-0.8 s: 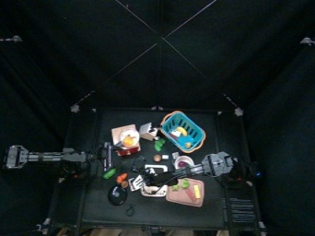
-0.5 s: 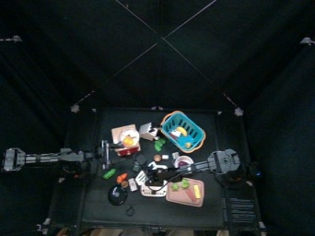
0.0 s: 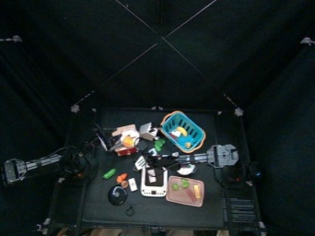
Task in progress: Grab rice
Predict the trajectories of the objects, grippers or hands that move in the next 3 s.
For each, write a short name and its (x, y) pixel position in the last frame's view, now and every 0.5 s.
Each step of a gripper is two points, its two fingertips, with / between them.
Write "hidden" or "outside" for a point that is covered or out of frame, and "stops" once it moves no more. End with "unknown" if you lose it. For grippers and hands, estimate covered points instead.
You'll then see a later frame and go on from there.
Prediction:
robot's left gripper: (118, 130)/(122, 137) (116, 132)/(122, 138) (118, 135)/(124, 141) (116, 134)/(123, 140) (119, 131)/(124, 138) (120, 135)/(124, 143) (120, 135)/(124, 143)
robot's right gripper: (131, 163)/(138, 156) (138, 163)/(145, 155) (148, 167)/(152, 157) (152, 166)/(158, 159) (148, 175)/(156, 168) (147, 178)/(155, 171) (149, 176)/(157, 171)

